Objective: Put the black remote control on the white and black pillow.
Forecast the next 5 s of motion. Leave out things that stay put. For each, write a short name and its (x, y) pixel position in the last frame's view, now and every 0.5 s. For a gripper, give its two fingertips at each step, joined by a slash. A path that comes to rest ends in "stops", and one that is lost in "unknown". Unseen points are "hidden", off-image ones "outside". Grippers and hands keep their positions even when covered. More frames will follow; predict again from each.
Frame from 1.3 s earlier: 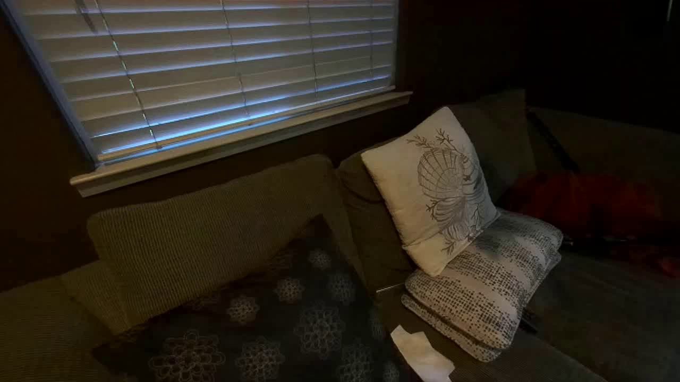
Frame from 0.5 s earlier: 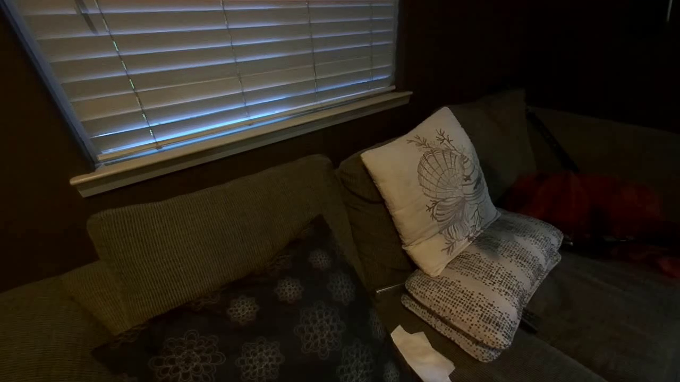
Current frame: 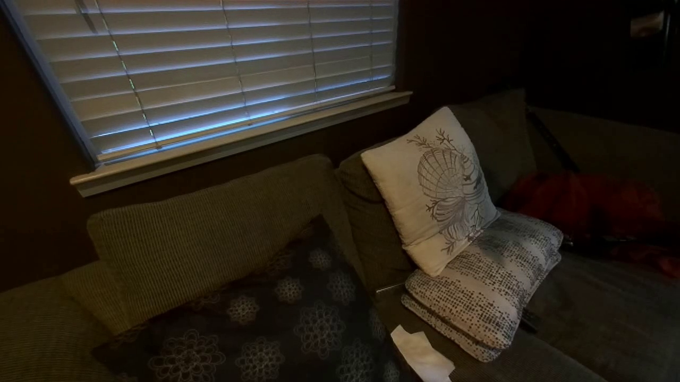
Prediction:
gripper: (653, 68)/(639, 70) (673, 156)/(648, 175) (653, 189)/(629, 207) (634, 194)/(614, 213) (634, 195)/(614, 214) (660, 238)/(632, 254) (651, 281)/(618, 295) (632, 297)/(606, 317) (615, 291)/(591, 312) (611, 291)/(588, 311) (609, 297)/(588, 319)

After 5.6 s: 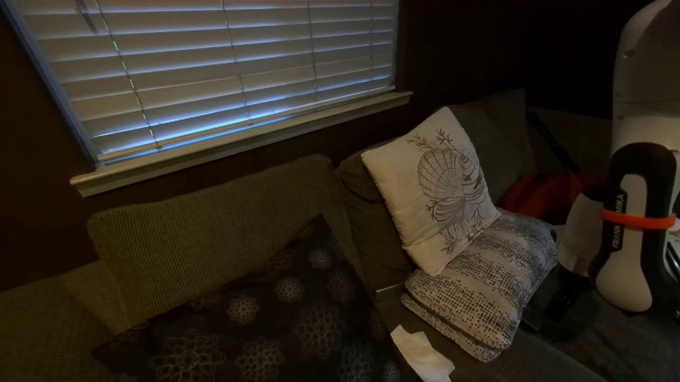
gripper: (572, 297)/(555, 319) (559, 299)/(542, 320) (549, 298)/(535, 321) (532, 301)/(522, 325) (528, 308)/(518, 332) (526, 312)/(517, 332) (525, 314)/(519, 328) (527, 317)/(518, 330) (535, 324)/(521, 333) (545, 330)/(526, 334) (557, 331)/(534, 331)

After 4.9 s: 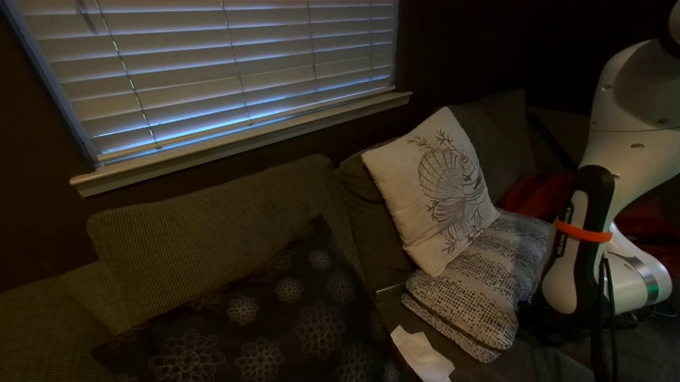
black remote control: (509, 307) (514, 310) (523, 316) (540, 329) (550, 337) (561, 345) (571, 352) stops
gripper: (555, 331)/(532, 331) (569, 331)/(544, 328) (582, 335)/(556, 331) (607, 338)/(578, 334) (617, 327)/(586, 325) (619, 318)/(573, 318) (591, 322)/(554, 324) (588, 332)/(553, 332) (591, 340)/(555, 340) (590, 342)/(554, 342) (587, 344)/(552, 344)

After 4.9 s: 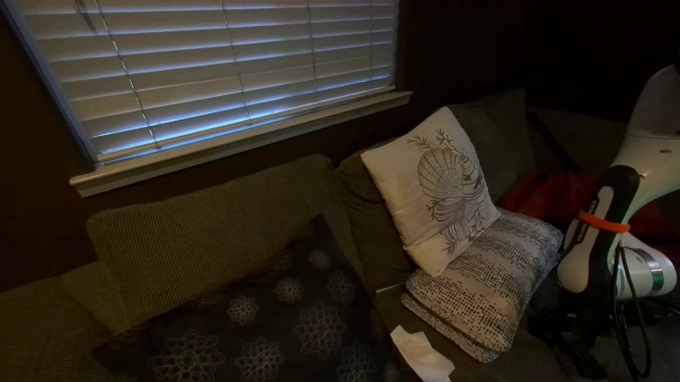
black remote control: (573, 353) (573, 353) (573, 333) (573, 312) (567, 286) (523, 265) (487, 261) (484, 267) stops
gripper: (589, 344)/(553, 344) (576, 347)/(555, 347) (580, 347)/(559, 348) (597, 332)/(575, 335) (579, 284)/(560, 293) (531, 259)/(517, 270) (493, 255)/(483, 267) (489, 262)/(475, 273) (492, 258)/(471, 276) (506, 251)/(483, 270) (546, 226)/(520, 245)

